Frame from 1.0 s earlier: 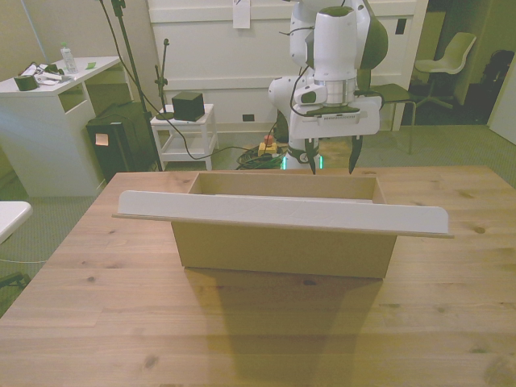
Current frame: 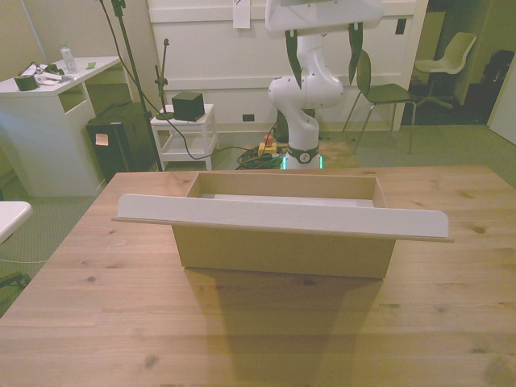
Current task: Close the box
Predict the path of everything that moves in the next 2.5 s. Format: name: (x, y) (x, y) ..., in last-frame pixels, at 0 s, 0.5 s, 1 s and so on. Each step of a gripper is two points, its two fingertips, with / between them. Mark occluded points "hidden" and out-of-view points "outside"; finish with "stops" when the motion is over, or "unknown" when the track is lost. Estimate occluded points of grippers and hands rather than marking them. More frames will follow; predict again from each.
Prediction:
cardboard box with hinged lid: (283, 223) (283, 223) (283, 223) (283, 223) (283, 225) (286, 198)
gripper: (304, 87)/(349, 82) (281, 80)/(341, 75) (225, 96)/(292, 92) (200, 188)/(270, 192) (181, 253)/(244, 262) (224, 182)/(279, 179)

